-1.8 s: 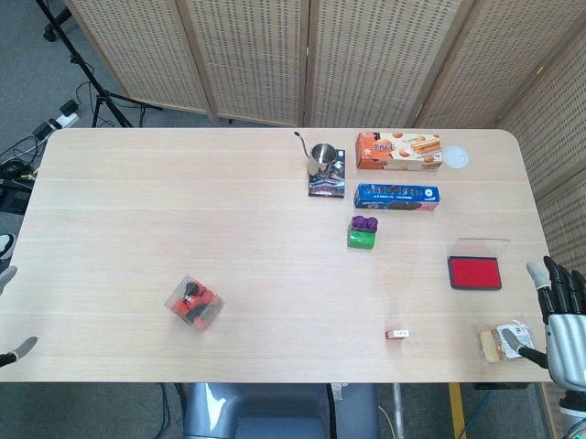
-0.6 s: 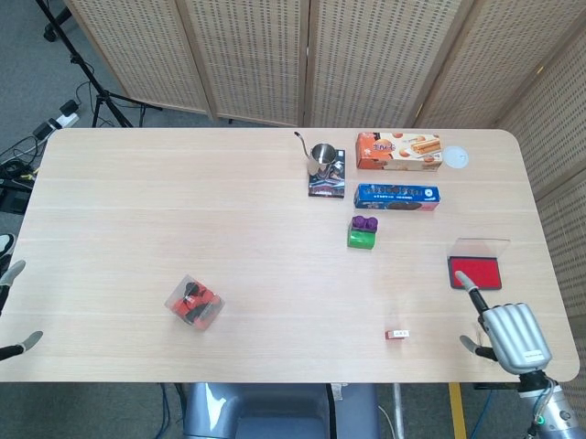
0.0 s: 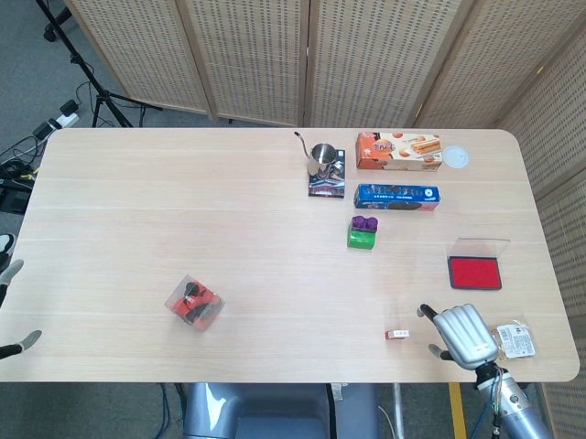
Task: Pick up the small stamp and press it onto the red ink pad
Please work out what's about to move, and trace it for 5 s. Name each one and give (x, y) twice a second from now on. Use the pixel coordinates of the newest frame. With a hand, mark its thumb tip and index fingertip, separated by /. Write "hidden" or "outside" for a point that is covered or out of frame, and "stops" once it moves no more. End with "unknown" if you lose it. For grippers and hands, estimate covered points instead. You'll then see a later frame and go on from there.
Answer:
small red and white stamp: (396, 335) (396, 335) (396, 335) (396, 335) (396, 335) (396, 335) (396, 335) (395, 332) (415, 305) (445, 278) (465, 271)
right robot hand: (430, 347)/(419, 314) (427, 349)/(419, 323) (415, 345)/(409, 324) (406, 341)/(399, 325) (404, 341)/(396, 325) (403, 340)/(396, 325) (404, 339)/(398, 328) (403, 335)/(400, 328) (423, 309)/(421, 300) (452, 282)/(451, 272) (470, 276)/(469, 266)

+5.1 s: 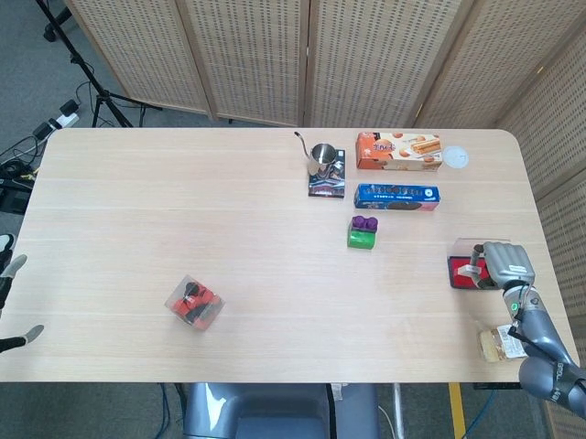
small red and white stamp: (468, 271) (480, 269) (480, 269) (480, 271) (480, 272) (479, 270) (459, 274) (439, 294) (430, 307) (428, 310) (428, 311)
left robot hand: (42, 327)/(26, 256) (43, 327)/(27, 256) (44, 327)/(28, 257) (45, 327)/(28, 257) (44, 327)/(28, 257) (44, 327)/(27, 257) (45, 328)/(29, 258) (45, 330)/(30, 259) (46, 330)/(31, 260) (47, 330)/(33, 260) (50, 331)/(37, 260)
right robot hand: (473, 275)/(472, 265) (484, 273)/(484, 262) (484, 274)/(484, 263) (484, 276)/(484, 265) (482, 277)/(483, 267) (482, 276)/(483, 265) (464, 278)/(463, 268) (445, 298)/(443, 289) (437, 310)/(435, 301) stops

